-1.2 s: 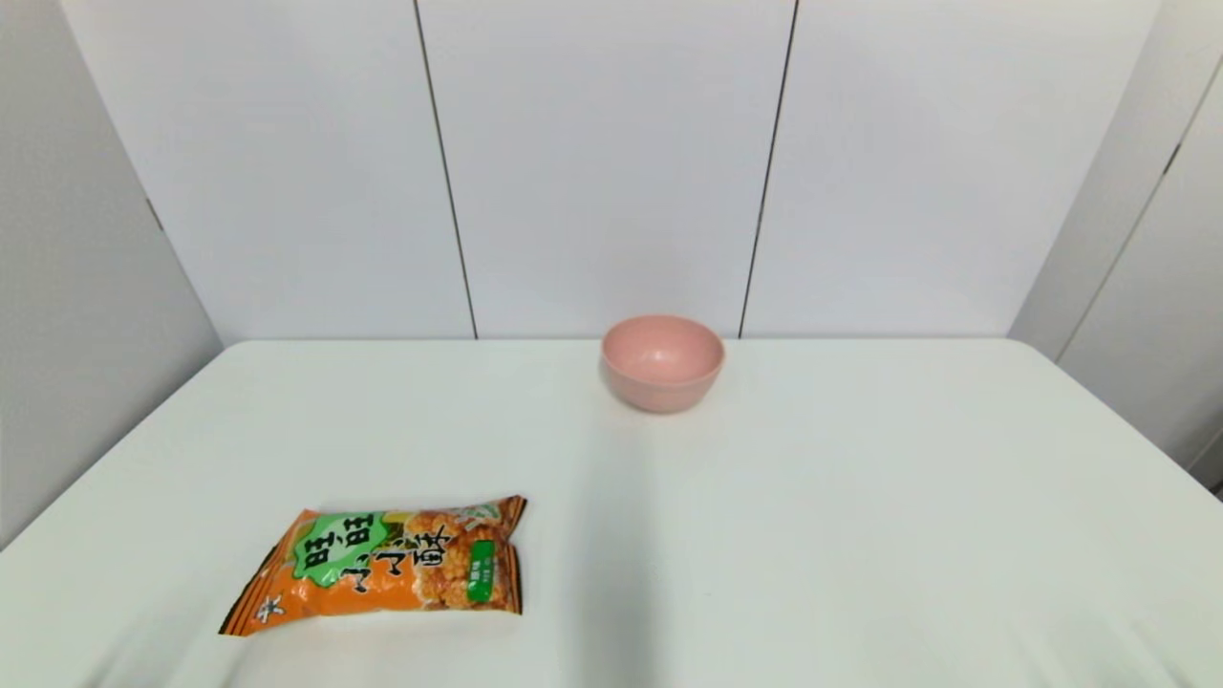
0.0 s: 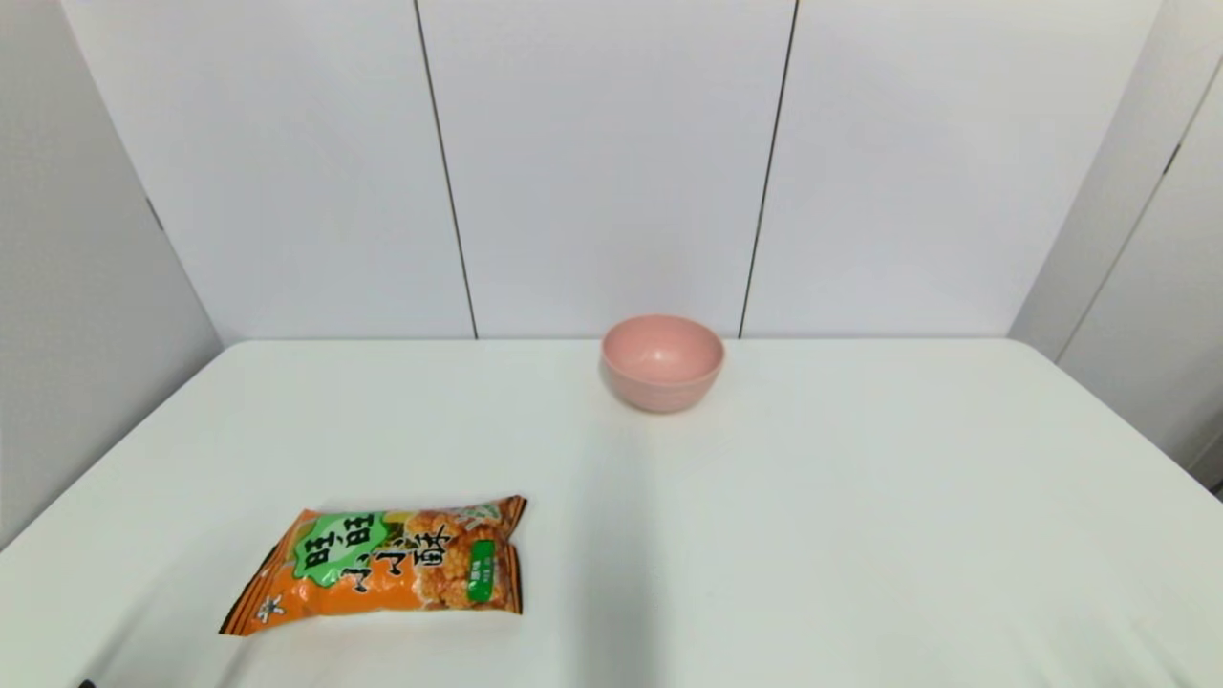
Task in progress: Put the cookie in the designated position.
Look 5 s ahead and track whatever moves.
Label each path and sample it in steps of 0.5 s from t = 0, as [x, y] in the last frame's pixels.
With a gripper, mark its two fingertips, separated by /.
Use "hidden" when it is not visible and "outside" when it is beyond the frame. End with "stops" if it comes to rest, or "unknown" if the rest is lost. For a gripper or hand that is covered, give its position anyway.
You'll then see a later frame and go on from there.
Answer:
orange snack bag: [382, 564] [382, 564] [382, 564] [382, 564] [385, 561] [388, 558] [401, 541] [538, 431] [703, 313] [777, 244] [780, 304]
robot's left gripper: outside/[98, 682] [90, 373]/[214, 471] [340, 388]/[340, 503] [407, 483]/[368, 594] [414, 523]/[376, 630] [426, 547]/[415, 591] [439, 544]/[434, 569] [540, 438]/[546, 460] [717, 314]/[740, 329] [789, 227]/[820, 231] [759, 295]/[785, 297]

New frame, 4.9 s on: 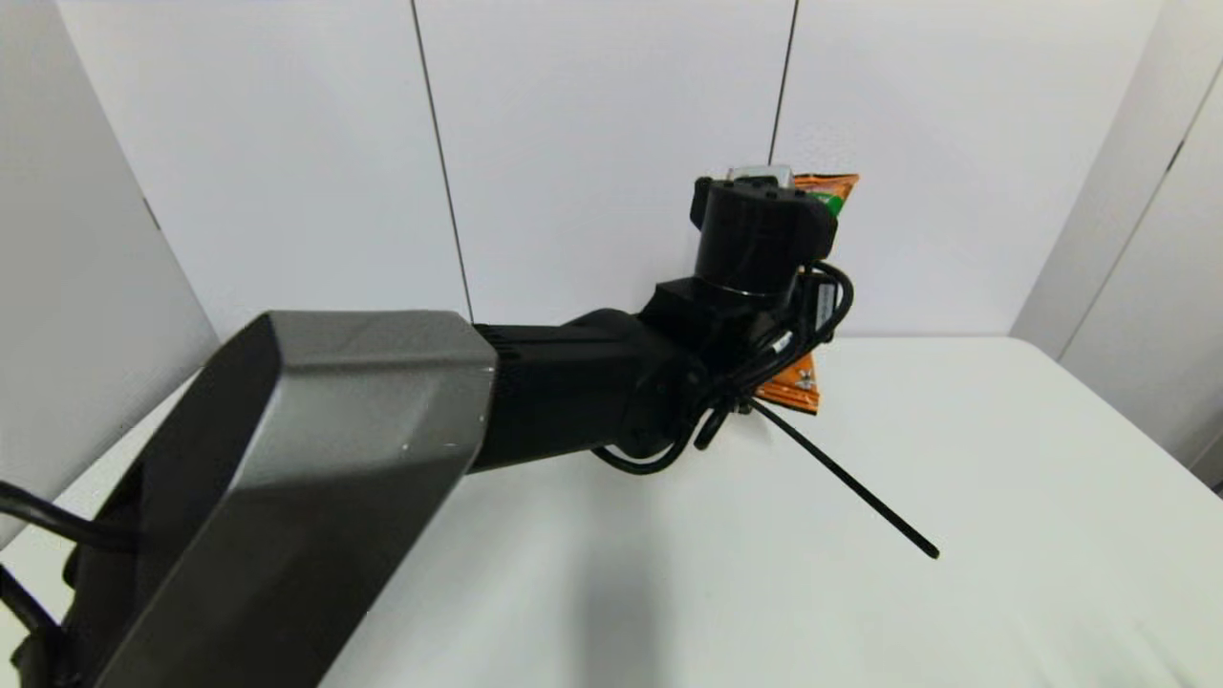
orange snack bag: [783, 292] [771, 337] [770, 383] [770, 395] stops
robot's left gripper: [772, 280]/[798, 282] [761, 323]/[785, 325] [771, 345]/[809, 349] [754, 339]/[828, 350] [751, 355]/[853, 388] [652, 450]/[755, 564] [417, 444]/[450, 566] [143, 384]/[242, 449] outside/[42, 573] outside outside

